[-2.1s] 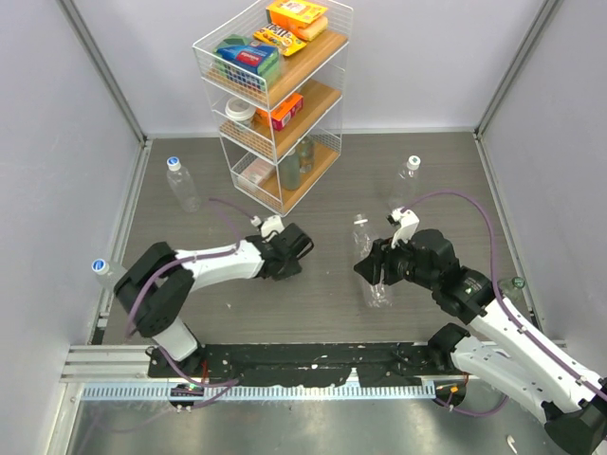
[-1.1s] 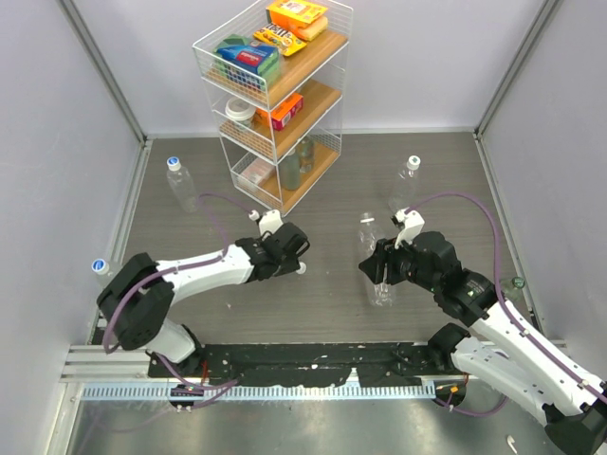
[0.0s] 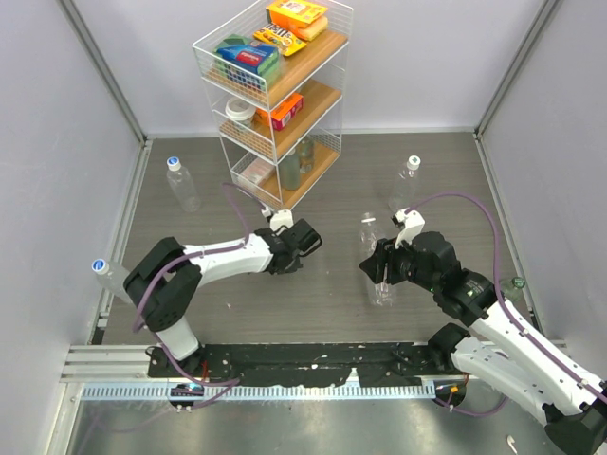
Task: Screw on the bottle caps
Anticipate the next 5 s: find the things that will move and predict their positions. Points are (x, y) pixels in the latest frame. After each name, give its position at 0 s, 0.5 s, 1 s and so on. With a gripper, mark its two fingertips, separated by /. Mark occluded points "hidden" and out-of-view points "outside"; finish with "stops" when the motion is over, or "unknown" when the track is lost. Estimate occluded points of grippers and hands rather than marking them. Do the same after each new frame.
white bottle cap: hidden hidden hidden (252, 270) (253, 271) (254, 272) (254, 272) hidden hidden hidden (305, 274)
robot's left gripper: (285, 265)/(286, 265) (236, 259)/(238, 259) (238, 261)/(241, 262) (245, 267)/(248, 268) (259, 269)/(262, 270) (275, 266)/(279, 267) (289, 265)/(313, 267) (243, 264)/(274, 261) (241, 274)/(263, 270) (257, 270)/(266, 268) (303, 275)/(314, 272)

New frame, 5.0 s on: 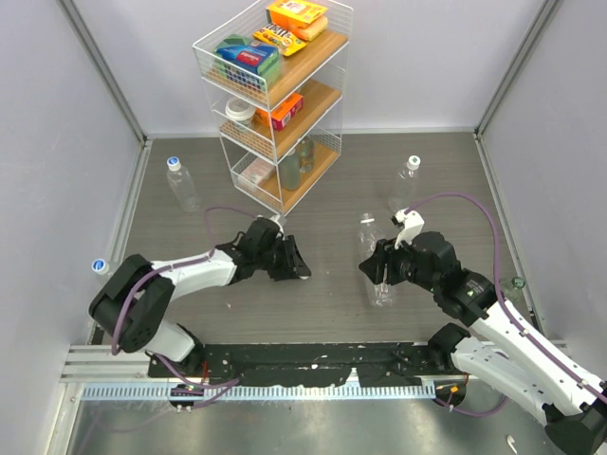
white bottle cap: (303, 274) (329, 279) (332, 280) (334, 281) (326, 281) (319, 282) (318, 282) (318, 282) (335, 286) (347, 290) hidden
robot's left gripper: (300, 275)/(309, 272) (309, 282)/(320, 277) (324, 275)/(330, 273) (328, 276)/(333, 275) (331, 275)/(335, 275) (320, 280)/(324, 279) (321, 273)/(326, 272) (318, 275)/(321, 275) (307, 279)/(309, 278) (285, 286)/(288, 285) (299, 286)/(313, 284)

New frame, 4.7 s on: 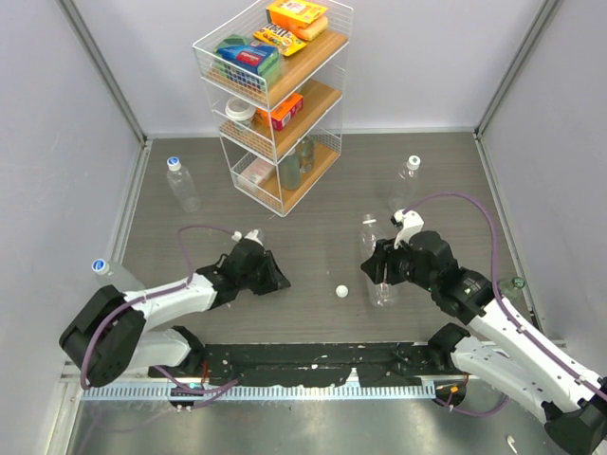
white bottle cap: (341, 291) hidden hidden hidden hidden (321, 275) (310, 264) (298, 254) (288, 282) (311, 332) (324, 363)
uncapped clear plastic bottle: (377, 262) (381, 260) (385, 258) (386, 258) (386, 258) (385, 258) (373, 256) (361, 254) (358, 249) (363, 252) (367, 254)
robot's left gripper: (283, 285)/(288, 283) (331, 277)/(348, 281) (332, 283)/(350, 291) (338, 287)/(348, 291) (335, 287)/(343, 290) (325, 279)/(330, 275) (347, 274)/(348, 269) (300, 250)/(303, 249) (278, 268)/(284, 266) (278, 279)/(289, 275) (284, 304)/(302, 302)
robot's right gripper: (364, 266)/(379, 261) (369, 262)/(385, 259) (373, 261)/(389, 257) (374, 260)/(391, 257) (375, 260)/(391, 256) (374, 260)/(391, 257) (372, 260)/(388, 257) (349, 257)/(362, 248) (346, 246)/(359, 235) (353, 253)/(366, 243) (356, 260)/(370, 252)

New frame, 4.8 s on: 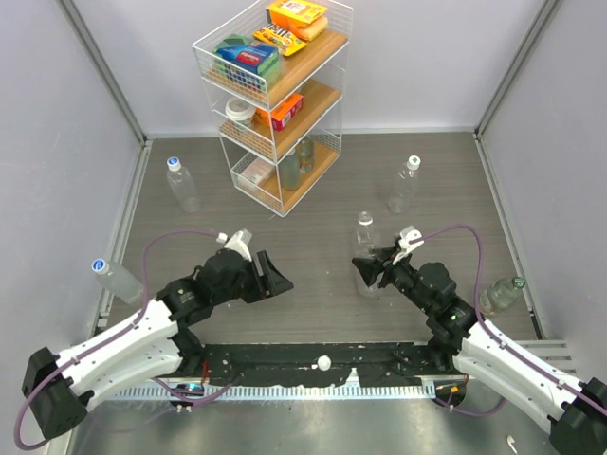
robot's left gripper: (275, 289)/(292, 284) (311, 338)/(325, 341) (318, 351)/(331, 356) (321, 358)/(324, 360) (315, 337)/(324, 342) (319, 350)/(328, 356) (324, 357)/(325, 358) (295, 304)/(296, 304) (272, 292)/(276, 292) (265, 292)/(283, 294) (283, 303)/(298, 304)

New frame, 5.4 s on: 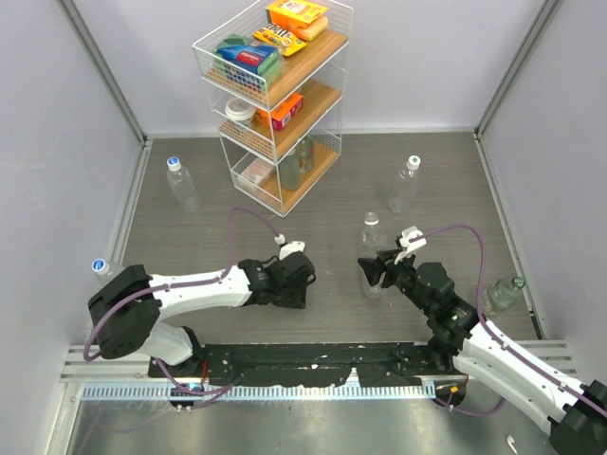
robot's left gripper: (292, 300)/(304, 302) (262, 294)/(274, 294) (263, 295)/(272, 295) (268, 291)/(273, 291) (269, 293)/(273, 292) (273, 291)/(278, 290) (275, 292)/(275, 292) (247, 248)/(248, 248) (189, 254)/(189, 254) (185, 263)/(185, 263) (192, 260)/(192, 260)

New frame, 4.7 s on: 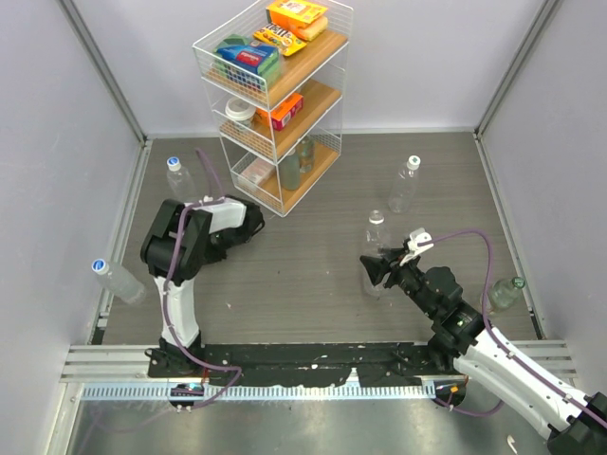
white bottle cap: hidden hidden hidden hidden hidden (207, 256) (207, 256) (207, 256) (207, 256) (214, 254) (268, 240)
uncapped clear plastic bottle: (376, 254) (377, 253) (378, 253) (378, 253) (378, 253) (378, 253) (378, 253) (378, 253) (378, 253) (377, 254) (365, 264)
robot's left gripper: (189, 264)/(190, 264) (194, 258)/(196, 258) (197, 256)/(202, 258) (222, 247)/(228, 249) (234, 249)/(244, 251) (207, 248)/(225, 244) (193, 252)/(211, 247) (197, 253)/(211, 250) (195, 257)/(210, 252) (204, 256)/(213, 252) (265, 240)/(272, 235)
robot's right gripper: (363, 257)/(377, 250) (363, 258)/(378, 250) (365, 257)/(379, 250) (365, 257)/(380, 249) (365, 258)/(380, 250) (365, 258)/(380, 250) (365, 258)/(380, 250) (365, 257)/(380, 250) (365, 257)/(380, 250) (365, 257)/(380, 250) (354, 268)/(366, 258)

